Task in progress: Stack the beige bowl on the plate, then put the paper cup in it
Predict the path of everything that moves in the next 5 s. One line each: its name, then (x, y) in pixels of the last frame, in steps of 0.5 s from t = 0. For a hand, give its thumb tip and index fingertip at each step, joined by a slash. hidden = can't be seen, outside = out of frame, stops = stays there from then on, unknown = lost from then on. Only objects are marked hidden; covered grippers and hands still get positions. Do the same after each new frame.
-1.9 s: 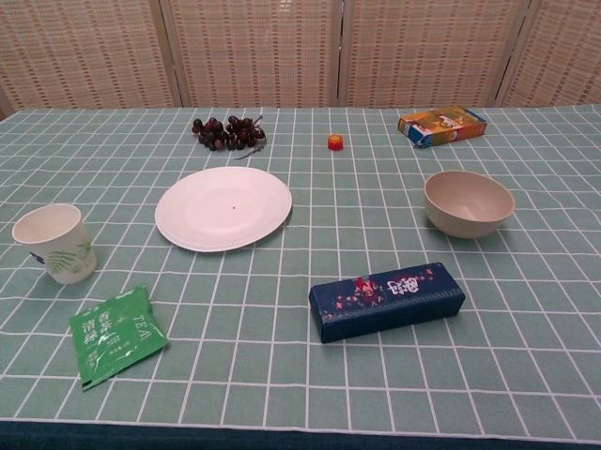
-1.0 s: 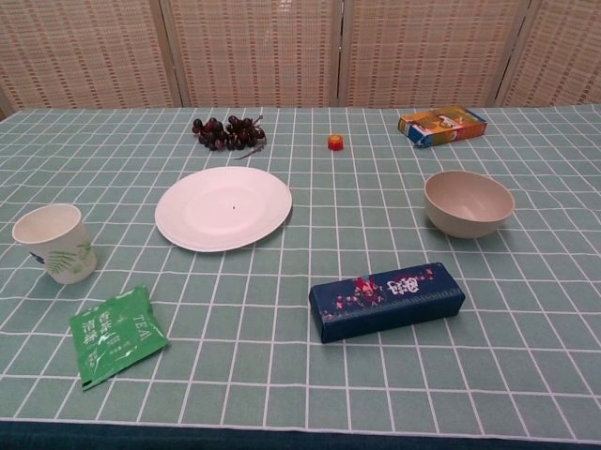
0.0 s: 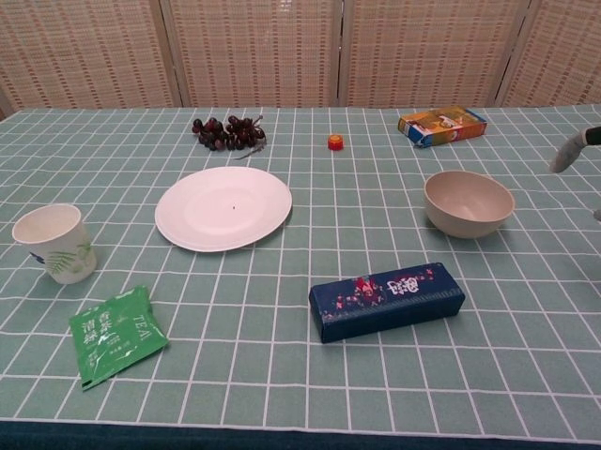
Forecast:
beige bowl: (468, 203) (468, 203) (468, 202) (461, 193) (394, 166) (301, 164) (261, 177) (228, 193) stops
right robot hand: (595, 215)/(555, 169) (528, 233)/(501, 201) (508, 228)/(496, 208) (485, 214)/(481, 200) (423, 182)/(418, 168) (328, 176)/(323, 163) (285, 190)/(280, 177) (251, 203)/(244, 192) (254, 215)/(223, 180) (339, 157)/(295, 98) outside

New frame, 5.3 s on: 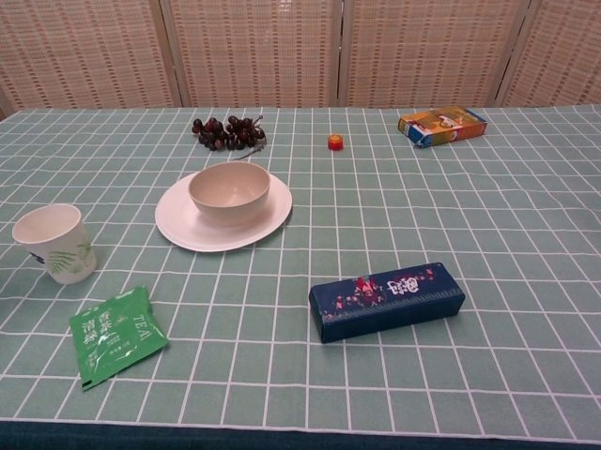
paper cup with leaf print: (57, 243) (57, 243) (57, 243) (57, 243) (54, 238) (84, 194) (123, 140) (208, 137) (235, 159) (231, 170) (226, 178)
left robot hand: outside (0, 253)/(7, 201) (16, 256)/(12, 171) (45, 261)/(90, 195) (61, 254)/(99, 217) (95, 204)/(125, 171) (133, 144)/(161, 110) (215, 137)/(239, 105) (247, 160)/(264, 133) (242, 172)/(258, 146) (225, 171)/(241, 133)

